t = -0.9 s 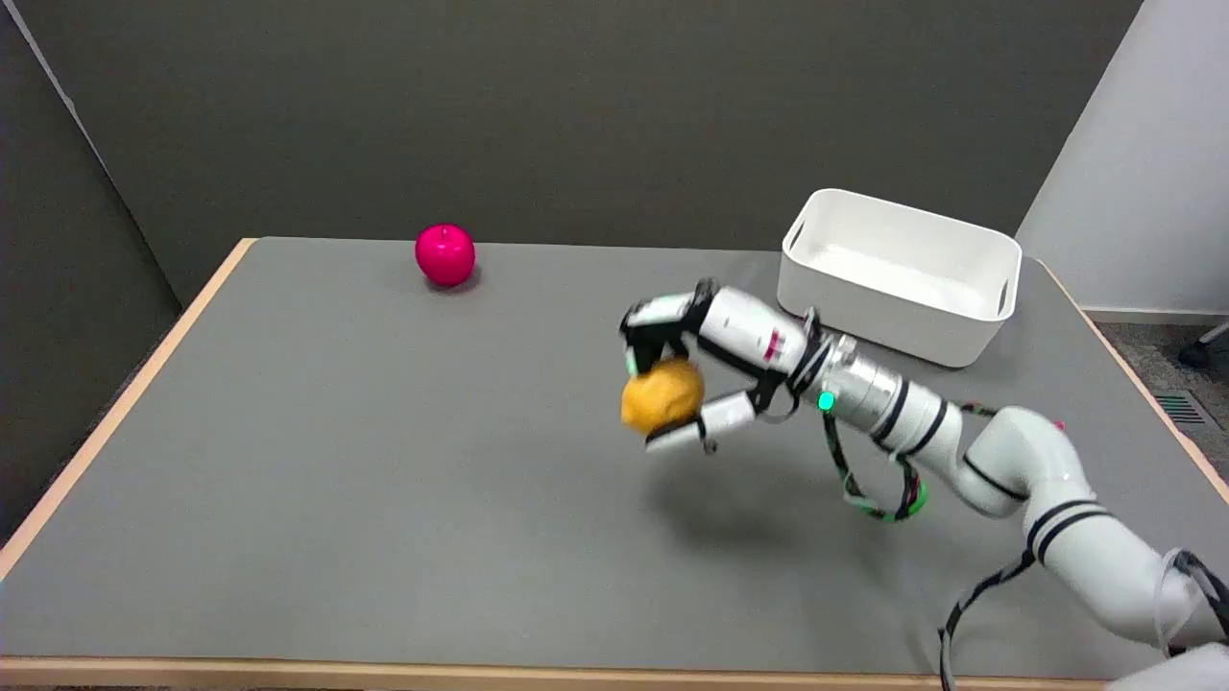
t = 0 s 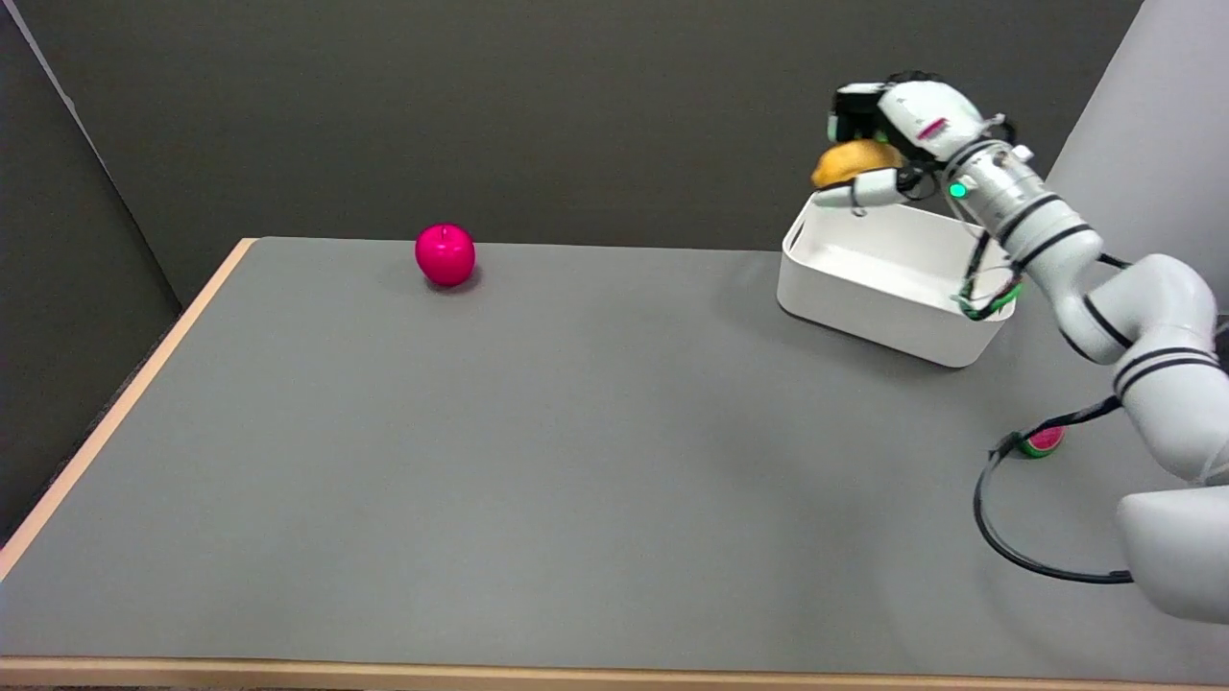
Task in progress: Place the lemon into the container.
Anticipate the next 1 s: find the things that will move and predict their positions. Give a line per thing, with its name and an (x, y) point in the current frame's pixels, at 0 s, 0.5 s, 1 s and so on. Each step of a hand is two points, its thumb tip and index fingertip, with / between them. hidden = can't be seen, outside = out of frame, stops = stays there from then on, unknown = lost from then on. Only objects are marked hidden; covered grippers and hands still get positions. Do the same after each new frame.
yellow lemon: (856, 167) (933, 215) (885, 263)
robot hand: (816, 200)/(835, 140) (891, 240)/(914, 188) (881, 219)/(904, 123)

